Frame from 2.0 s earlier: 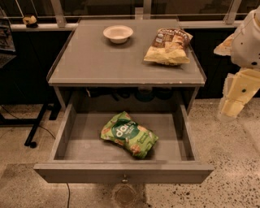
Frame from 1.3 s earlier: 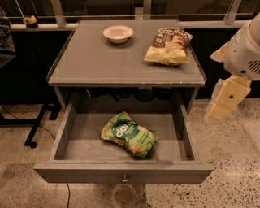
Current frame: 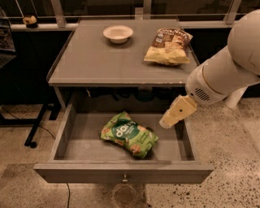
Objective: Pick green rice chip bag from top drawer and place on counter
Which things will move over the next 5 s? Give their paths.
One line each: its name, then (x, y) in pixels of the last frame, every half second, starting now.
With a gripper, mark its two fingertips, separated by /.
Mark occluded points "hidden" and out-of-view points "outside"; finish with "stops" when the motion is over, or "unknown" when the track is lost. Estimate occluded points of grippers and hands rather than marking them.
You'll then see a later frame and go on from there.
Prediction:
robot gripper: (163, 125)/(190, 84) (160, 128)/(187, 89) (154, 133)/(180, 98) (147, 138)/(172, 109) (140, 142)/(164, 116) (135, 144)/(159, 118) (130, 145)/(154, 118) (131, 146)/(155, 119) (129, 147)/(153, 121) (126, 148)/(149, 124) (124, 150)/(144, 126)

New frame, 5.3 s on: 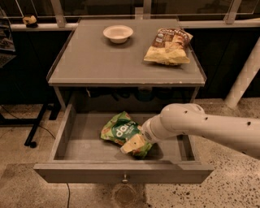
green rice chip bag: (129, 134) (128, 135) (126, 135) (126, 135) (126, 135) (126, 135) (126, 132) (124, 124) (122, 115) (118, 105) (115, 102)
robot gripper: (123, 151)/(141, 128) (123, 152)/(140, 129) (123, 153)/(139, 130) (124, 151)/(137, 133) (125, 150)/(135, 137) (125, 150)/(134, 138) (125, 147)/(134, 135) (125, 139)/(134, 127) (125, 131)/(134, 118) (124, 122)/(133, 109) (122, 119)/(131, 105)

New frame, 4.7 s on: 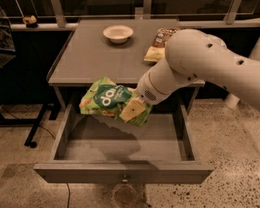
green rice chip bag: (115, 102) (115, 98) (112, 88) (111, 76) (110, 65) (109, 55) (107, 51) (107, 52) (108, 53) stops
robot gripper: (122, 119)/(131, 105) (121, 115)/(130, 102) (118, 106)/(127, 92) (117, 93)/(126, 80) (116, 80)/(124, 67) (114, 69)/(123, 57) (112, 65)/(120, 53) stops

